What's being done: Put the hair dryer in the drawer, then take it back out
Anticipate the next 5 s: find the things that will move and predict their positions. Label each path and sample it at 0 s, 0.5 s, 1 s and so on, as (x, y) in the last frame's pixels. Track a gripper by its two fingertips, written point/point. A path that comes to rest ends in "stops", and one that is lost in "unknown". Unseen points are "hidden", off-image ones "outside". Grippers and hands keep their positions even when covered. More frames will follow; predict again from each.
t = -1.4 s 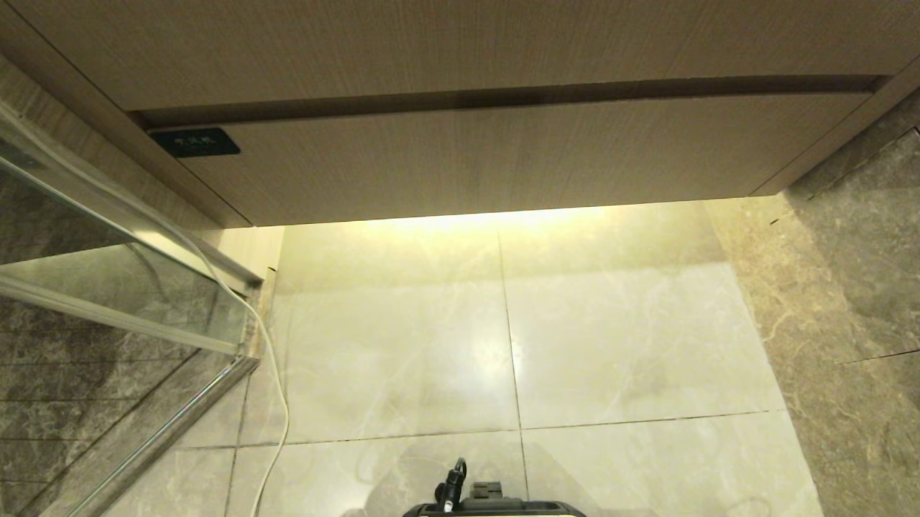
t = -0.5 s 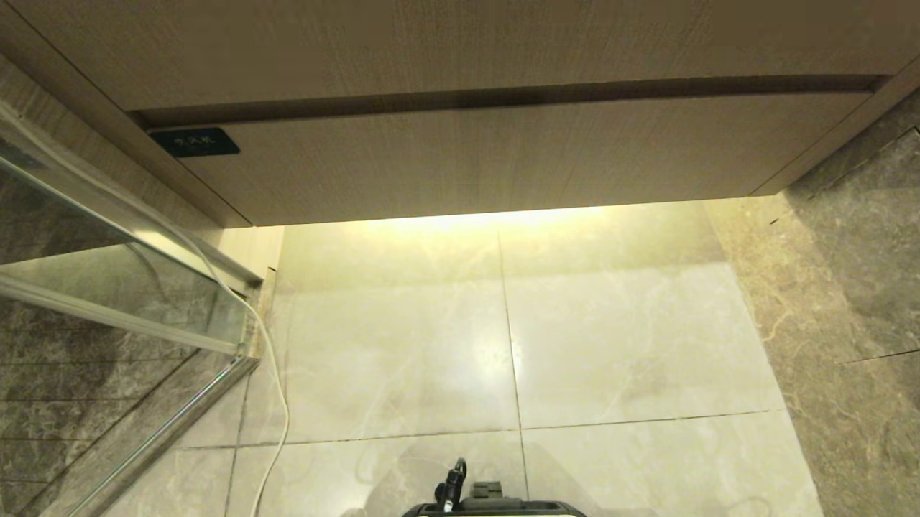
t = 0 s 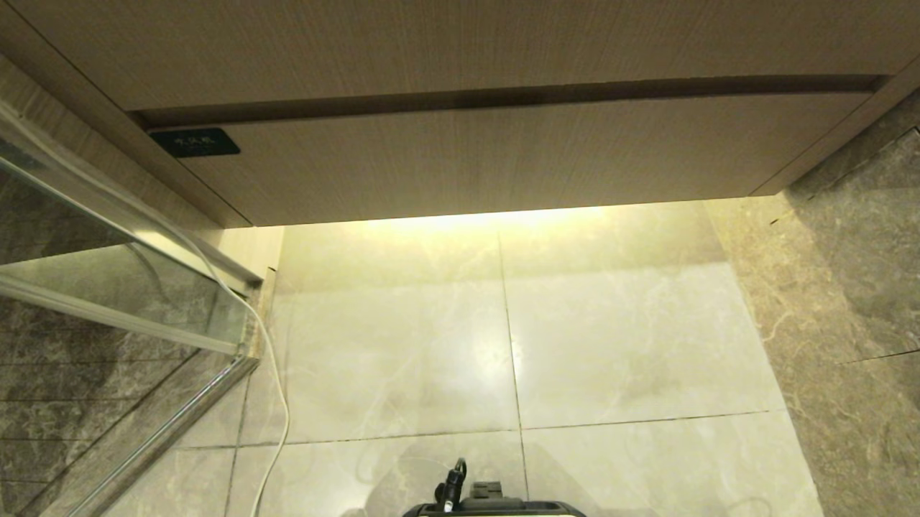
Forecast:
robot's right gripper: outside outside outside outside (813, 217)/(818, 208) (730, 204)/(768, 140) (626, 176)/(664, 90) (598, 173)/(628, 87) (627, 199)/(643, 119) (627, 199)/(651, 121) (619, 202)/(649, 129)

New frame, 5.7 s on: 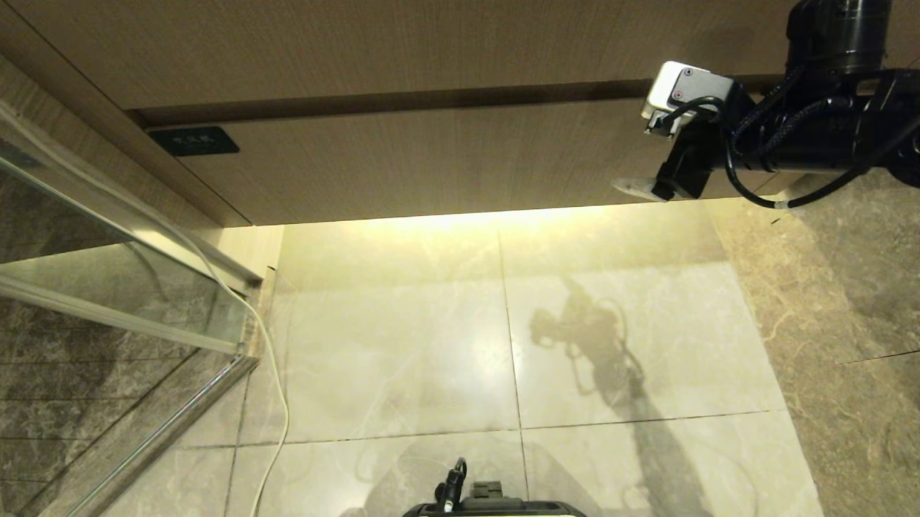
wooden drawer: (506, 158) (506, 158) (506, 158) (506, 158) (506, 158) (506, 162) (506, 181) (507, 202) (508, 227) (510, 259) (512, 282)
robot's right gripper: (609, 191)/(640, 116) (588, 182)/(618, 108) (580, 167)/(612, 94) (575, 168)/(606, 97) (570, 177)/(601, 108) (576, 202)/(602, 137) (593, 231)/(615, 168) (600, 247)/(622, 184) (630, 304)/(651, 240) (696, 402)/(717, 326) outside/(840, 428)

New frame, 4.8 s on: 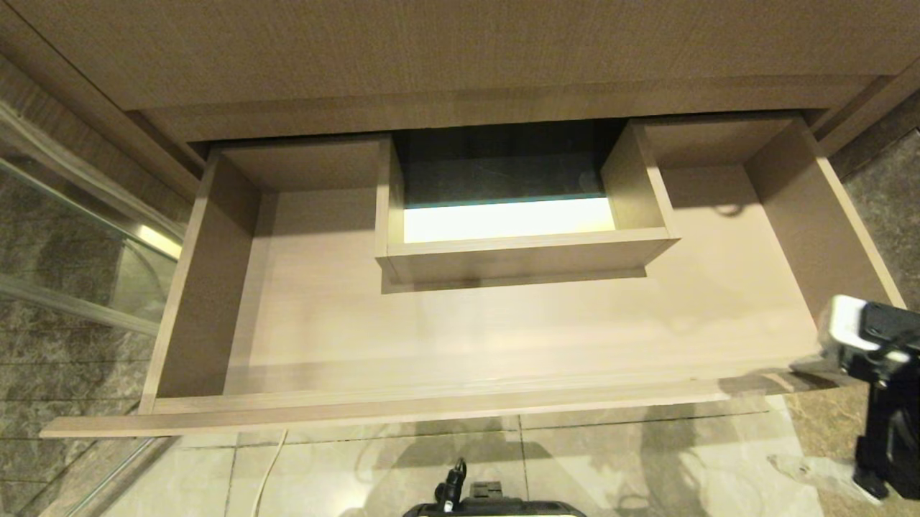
wooden drawer: (512, 281) (512, 283) (512, 284) (512, 287) (514, 298) (515, 309) (513, 318) (509, 326) (506, 338) (507, 364) (510, 398)
white hair dryer: hidden hidden hidden hidden hidden hidden hidden hidden (813, 10) (828, 28) (851, 57)
robot's right gripper: (771, 483)/(784, 383) outside/(918, 502) outside outside outside outside outside outside outside outside outside

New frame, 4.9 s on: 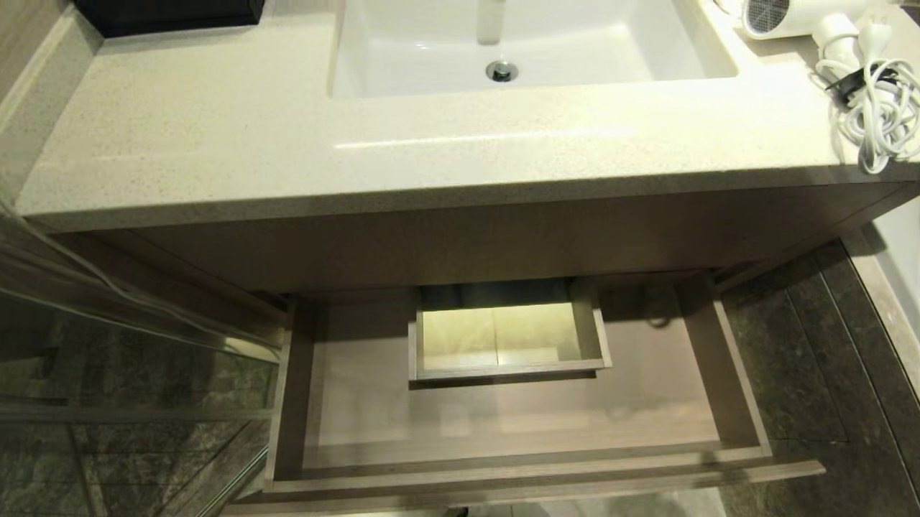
wooden drawer: (509, 391) (512, 417) (514, 443) stops
white hair dryer: (847, 50) (862, 76) (878, 101) stops
robot's right gripper: outside outside outside outside outside outside outside outside outside (917, 152)/outside (889, 151)/outside

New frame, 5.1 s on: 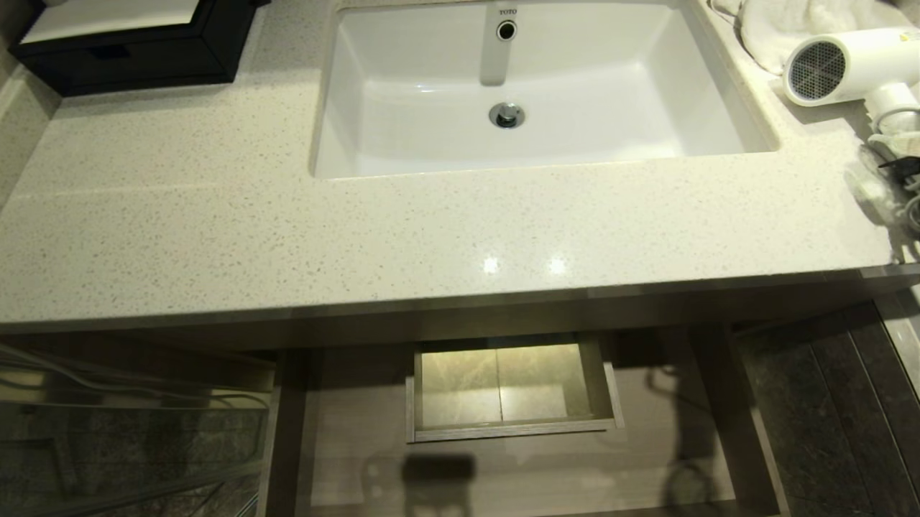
white hair dryer: (881, 105) (881, 105) (883, 106) (884, 106) (881, 107) (875, 110) (884, 111) (902, 131) (912, 182) (915, 215) (917, 213)
robot's right gripper: (886, 155)/outside (884, 184)/outside (886, 206)/outside (866, 197)/outside (868, 190)/(909, 177) (881, 186)/(914, 175) (916, 176)/outside outside outside outside outside

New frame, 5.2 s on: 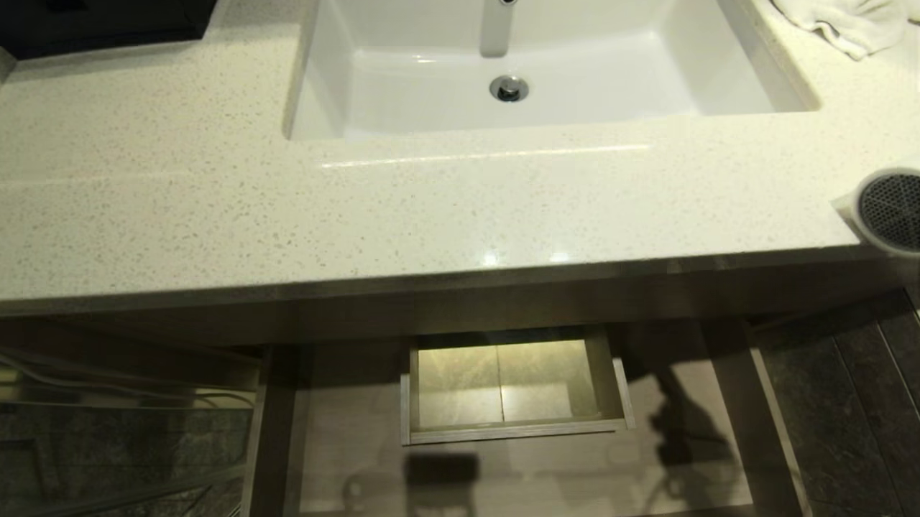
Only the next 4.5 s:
wooden drawer: (515, 447) (515, 443) (516, 418) (514, 383) (513, 356) (513, 348) (514, 346) (517, 341) (518, 336) (520, 331)
white hair dryer: (917, 213) (918, 199) (917, 207) (908, 242) (897, 269) (869, 295) (839, 303) (827, 297) (813, 288) (790, 279)
robot's right gripper: outside outside outside outside outside outside (886, 353)/outside (875, 361)/(914, 349) (867, 348)/(905, 336) (840, 329)/(876, 318)

